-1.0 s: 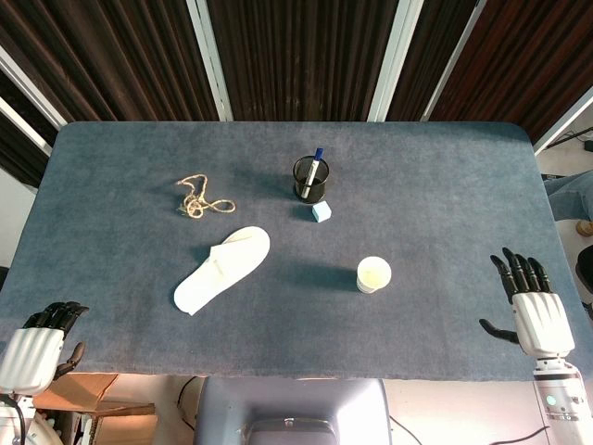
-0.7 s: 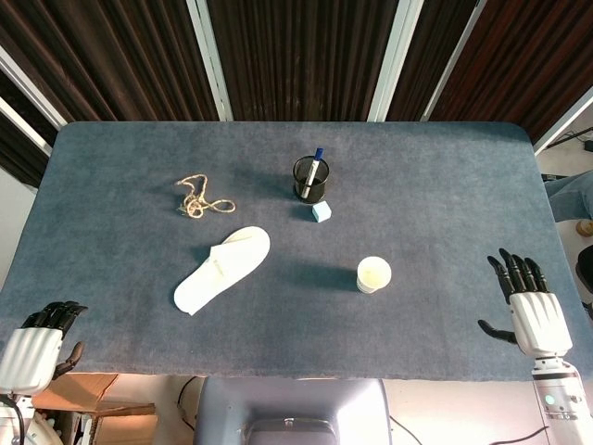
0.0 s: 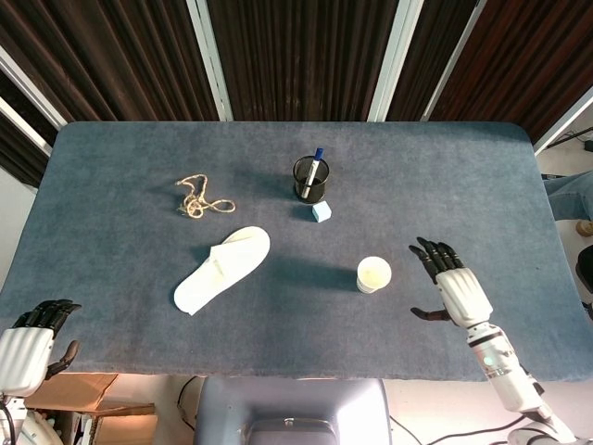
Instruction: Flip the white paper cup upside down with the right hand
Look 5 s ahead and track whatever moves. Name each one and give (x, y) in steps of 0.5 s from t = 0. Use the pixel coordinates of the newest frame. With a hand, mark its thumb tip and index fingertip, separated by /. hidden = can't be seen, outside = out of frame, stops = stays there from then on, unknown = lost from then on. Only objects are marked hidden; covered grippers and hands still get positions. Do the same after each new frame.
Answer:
white paper cup: (373, 274) (373, 274) (373, 274) (372, 274) (373, 275) (382, 276) (391, 278) stops
right robot hand: (411, 310)/(410, 246) (380, 303)/(377, 242) (366, 300)/(364, 243) (362, 291)/(358, 253) (367, 289)/(359, 258) (380, 291)/(365, 259) (391, 294)/(369, 256) (397, 293)/(372, 248) (406, 290)/(388, 239) (404, 292)/(389, 247) (401, 285)/(390, 256)

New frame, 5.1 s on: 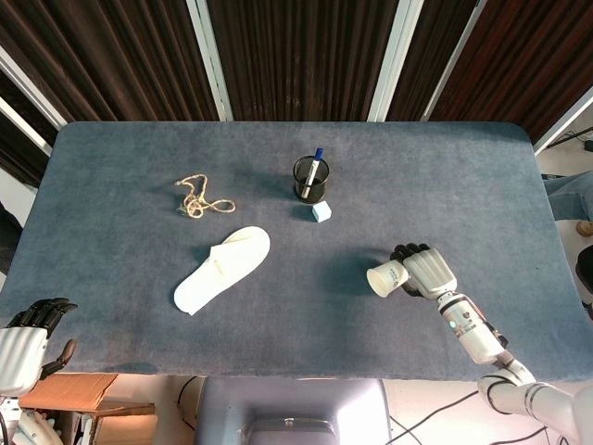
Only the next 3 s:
white paper cup: (388, 277) (389, 269) (385, 265) (383, 270) (384, 277) stops
right robot hand: (401, 284)/(390, 257) (405, 265)/(386, 249) (403, 255)/(375, 247) (406, 257)/(362, 240) (406, 268)/(360, 236) (424, 287)/(406, 236) (460, 297)/(464, 230)

